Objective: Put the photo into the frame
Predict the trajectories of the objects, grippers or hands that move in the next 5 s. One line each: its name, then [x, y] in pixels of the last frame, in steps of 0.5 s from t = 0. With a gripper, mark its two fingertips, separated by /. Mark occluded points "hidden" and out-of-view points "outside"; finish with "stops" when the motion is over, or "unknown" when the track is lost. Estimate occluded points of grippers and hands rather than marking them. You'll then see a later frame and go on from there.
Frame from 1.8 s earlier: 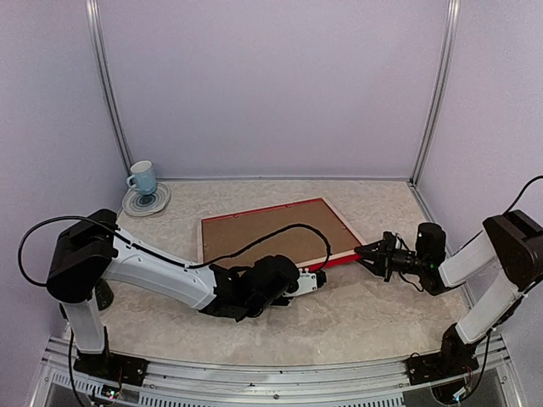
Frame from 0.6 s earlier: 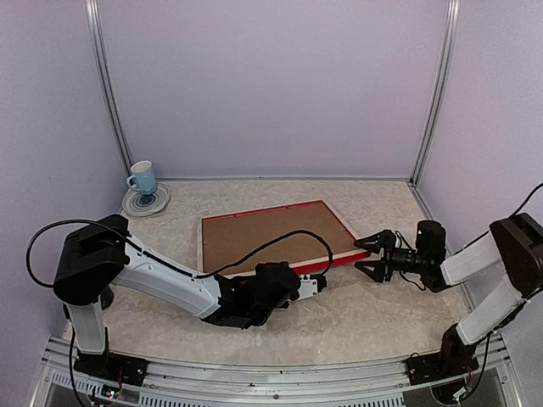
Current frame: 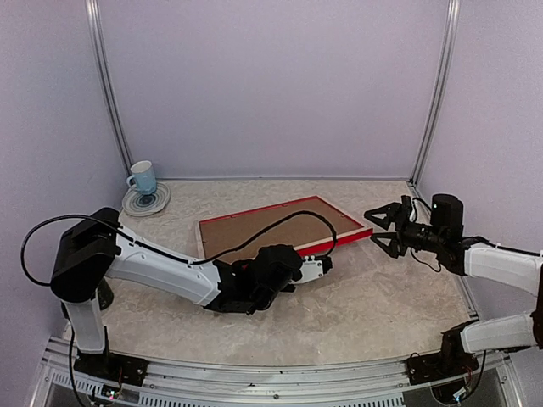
red picture frame with photo: [272, 230] [268, 218] [260, 205] [250, 192] [239, 178] [231, 173] [224, 169] [224, 170] [236, 183] [247, 196] [252, 207]
robot's left gripper: [290, 248]/[291, 256] [295, 216]/[298, 223] [287, 185]/[292, 193] [274, 157]/[281, 162] [249, 138]/[256, 141] [230, 128]/[238, 130] [216, 122]/[223, 123] [211, 123]/[217, 122] [214, 137]/[220, 134] [219, 153]/[224, 150] [217, 166]/[222, 162]
robot's right gripper: [365, 215]/[371, 237] [370, 223]/[381, 243] [371, 227]/[384, 247] [370, 231]/[383, 251] [369, 232]/[382, 252] [367, 235]/[380, 255] [367, 234]/[379, 254] [365, 237]/[377, 257] [364, 237]/[377, 257] [364, 239]/[376, 259] [360, 245]/[373, 264]

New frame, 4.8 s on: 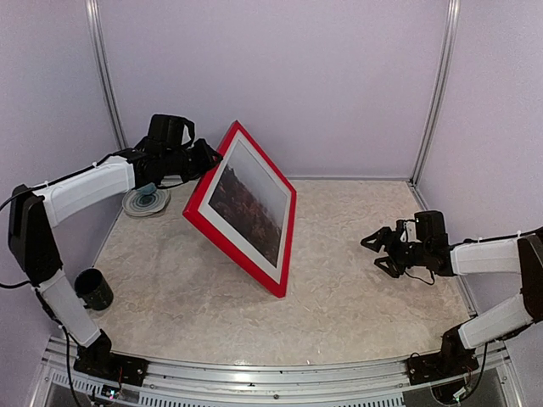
red picture frame with photo: [250, 204] [257, 212] [264, 221] [272, 232] [275, 236] [277, 235] [283, 237] [285, 241] [287, 245] [286, 248] [286, 250]
robot's left gripper: [216, 162]/[221, 158] [218, 173]/[223, 169] [220, 186]/[224, 182] [226, 201]/[230, 197] [229, 206]/[232, 202] [230, 205]/[234, 201] [235, 216]/[241, 210] [237, 226]/[244, 220] [237, 238]/[246, 232] [236, 246]/[246, 239] [231, 249]/[243, 241]
robot's right gripper: [362, 242]/[375, 261] [356, 246]/[370, 265] [346, 241]/[360, 259] [329, 240]/[344, 256] [314, 237]/[329, 253] [314, 234]/[329, 250] [320, 232]/[335, 247] [323, 231]/[338, 245] stops

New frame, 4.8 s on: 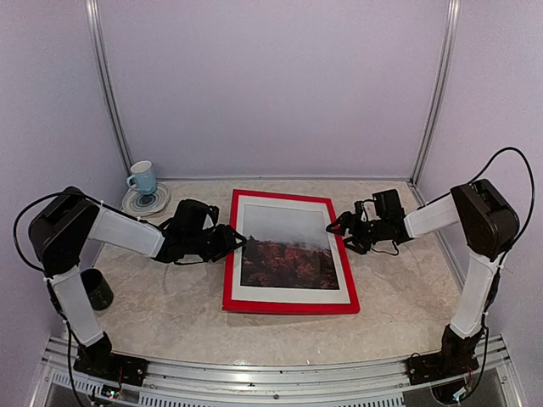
robot's left gripper: [234, 248]/[245, 241] [229, 249]/[242, 240] [227, 248]/[242, 238] [223, 240]/[242, 229] [198, 211]/[222, 199] [149, 186]/[178, 176] [119, 197]/[150, 192] [100, 216]/[128, 211] [94, 221]/[123, 216] [94, 220]/[123, 216] [102, 223]/[131, 221]
robot's right gripper: [327, 230]/[342, 244] [327, 230]/[342, 244] [327, 230]/[342, 244] [330, 232]/[346, 245] [355, 230]/[378, 239] [374, 211]/[405, 210] [388, 205]/[418, 200] [403, 226]/[433, 224] [412, 227]/[442, 227] [410, 228]/[440, 225] [400, 235]/[430, 228]

